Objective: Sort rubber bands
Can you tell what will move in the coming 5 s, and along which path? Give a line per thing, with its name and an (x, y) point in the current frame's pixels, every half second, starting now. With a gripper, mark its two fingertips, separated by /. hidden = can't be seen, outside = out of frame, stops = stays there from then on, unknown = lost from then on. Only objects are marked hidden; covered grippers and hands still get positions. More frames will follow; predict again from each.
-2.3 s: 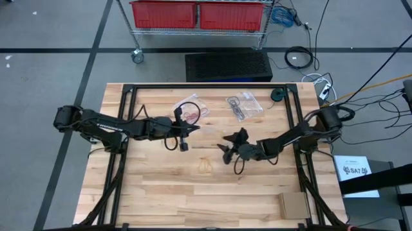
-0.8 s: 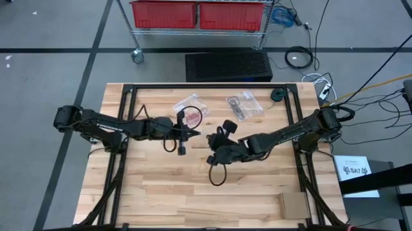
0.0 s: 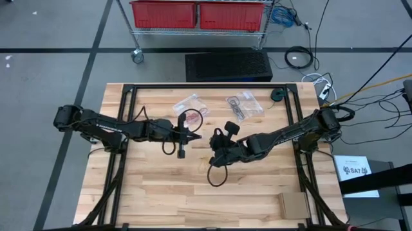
clear zip bag: (212, 138) (212, 138) (212, 137) (212, 138) (212, 139) (212, 138) (212, 134) (209, 129) (204, 123) (201, 124) (199, 128)
robot's left gripper: (201, 137)/(201, 137) (201, 136)/(201, 136) (201, 136)/(201, 136) (201, 139)/(201, 139) (201, 139)/(201, 139) (202, 140)/(202, 140) (200, 132)/(200, 132) (195, 124)/(195, 124) (188, 119)/(188, 119) (187, 118)/(187, 118) (185, 125)/(185, 125)
robot's right gripper: (211, 139)/(211, 139) (210, 140)/(210, 140) (210, 139)/(210, 139) (209, 142)/(210, 139) (208, 144)/(210, 136) (219, 145)/(221, 137) (235, 154)/(236, 152) (214, 160)/(215, 160) (206, 163)/(210, 159) (200, 165)/(208, 161) (207, 164)/(209, 163)

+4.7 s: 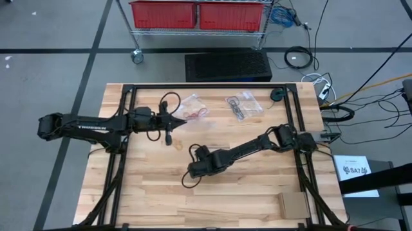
clear zip bag: (200, 125) (198, 129) (198, 132) (198, 132) (198, 132) (198, 132) (198, 132) (198, 132) (197, 137) (196, 142) (196, 143)
robot's left gripper: (187, 122)/(187, 122) (184, 125)/(184, 125) (183, 128)/(183, 128) (183, 128)/(183, 128) (183, 128)/(183, 128) (183, 128)/(183, 128) (183, 128)/(183, 128) (183, 128)/(183, 128) (183, 133)/(183, 133) (183, 138)/(183, 138) (183, 140)/(183, 140)
robot's right gripper: (201, 165)/(208, 161) (211, 165)/(211, 165) (215, 171)/(216, 170) (213, 172)/(220, 166) (210, 171)/(219, 165) (211, 170)/(215, 167) (214, 171)/(214, 171) (212, 169)/(212, 169) (205, 157)/(205, 157) (194, 144)/(194, 144) (194, 140)/(194, 140)

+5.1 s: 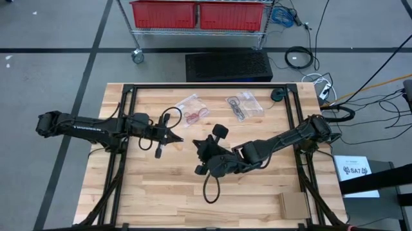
thin yellow rubber band: (191, 142) (188, 151) (185, 159) (189, 158) hidden hidden hidden hidden hidden hidden hidden
robot's left gripper: (183, 141)/(183, 141) (181, 146)/(181, 146) stops
robot's right gripper: (194, 140)/(194, 140) (192, 146)/(192, 146) (187, 157)/(187, 157) (191, 158)/(191, 158) (197, 154)/(197, 154) (196, 151)/(196, 151) (194, 156)/(194, 156) (192, 153)/(192, 153) (189, 151)/(190, 149) (188, 154)/(192, 146) (190, 154)/(193, 145)

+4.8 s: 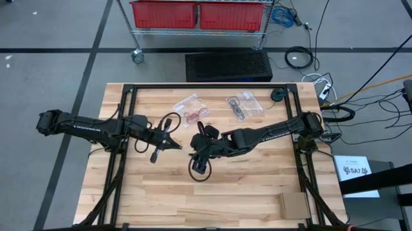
clear zip bag: (194, 149) (195, 148) (196, 147) (197, 141) (198, 134) (196, 125) (185, 119) (179, 117) (179, 117) (179, 118) (184, 128)
thin yellow rubber band: hidden hidden (196, 147) (196, 143) (195, 137) (193, 129) (184, 124) (179, 122) (179, 122) (179, 122) (182, 130)
twisted amber rubber band: (178, 144) (178, 144) (178, 144) (178, 144) (178, 144) (178, 144) (178, 144) (178, 144) (178, 144) hidden (187, 142)
robot's left gripper: (181, 148)/(181, 148) (182, 146)/(182, 146) (182, 145)/(182, 145) (184, 136)/(184, 136) (184, 132)/(184, 132) (179, 120)/(179, 120) (167, 115)/(167, 115) (162, 114)/(162, 114) (162, 114)/(162, 115) (163, 115)/(163, 115) (167, 122)/(167, 122)
robot's right gripper: (190, 153)/(193, 145) (193, 152)/(196, 144) (201, 151)/(203, 144) (210, 159)/(210, 158) (202, 174)/(202, 174) (191, 167)/(191, 167) (171, 158)/(175, 152) (174, 146)/(180, 139) (180, 146)/(182, 143) (184, 156)/(184, 156) (187, 146)/(187, 146)

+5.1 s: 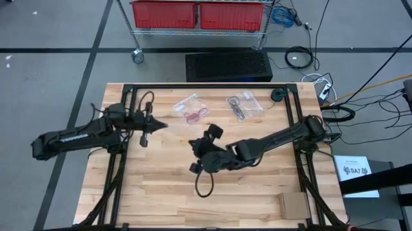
clear zip bag: (185, 130) (183, 139) (187, 136) (188, 135) (188, 136) (187, 138) stops
thin yellow rubber band: (183, 132) (182, 141) (185, 139) (185, 139) (185, 140) (184, 141) (184, 142) hidden hidden hidden (187, 142)
twisted amber rubber band: (187, 142) (184, 135) (182, 135) (183, 135) (184, 136) (184, 139) stops
robot's left gripper: (168, 126)/(168, 126) (169, 134)/(169, 134) (173, 131)/(173, 131) (173, 133)/(173, 133) (173, 134)/(173, 134) (173, 133)/(173, 134) (173, 133)/(173, 134) (174, 134)/(174, 134) stops
robot's right gripper: (189, 141)/(189, 141) (189, 134)/(189, 134) (186, 135)/(186, 135) (185, 135)/(185, 135) (186, 134)/(186, 134) (187, 134)/(187, 134) (186, 141)/(186, 141) (182, 142)/(182, 142) (180, 143)/(180, 143) (186, 141)/(186, 141) (187, 138)/(187, 138)

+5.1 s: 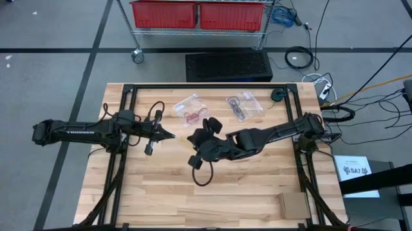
clear zip bag: (189, 141) (189, 141) (189, 141) (189, 140) (189, 140) (193, 142) (195, 145) (194, 152) (193, 159) (191, 164) (190, 164)
thin yellow rubber band: (187, 142) (187, 142) hidden hidden hidden (190, 142) (194, 144) (194, 148) (195, 152) (192, 154) (191, 154)
twisted amber rubber band: (185, 140) (187, 142) hidden hidden hidden (193, 142) (196, 143) (196, 147) (197, 151) (195, 152) (194, 152)
robot's left gripper: (175, 136)/(175, 136) (175, 136)/(175, 136) (175, 136)/(175, 136) (175, 136)/(175, 136) (175, 137)/(175, 137) (178, 138)/(178, 138) (181, 142)/(181, 142) (181, 158)/(181, 158) (181, 163)/(179, 166) (186, 158)/(184, 164) (179, 152)/(177, 158)
robot's right gripper: (188, 137)/(188, 137) (191, 140)/(191, 140) (189, 141)/(189, 141) (186, 142)/(187, 141) (186, 145)/(189, 138) (198, 154)/(198, 154) (211, 169)/(211, 169) (205, 176)/(205, 176) (205, 178)/(205, 178) (203, 172)/(203, 172) (198, 171)/(200, 167)

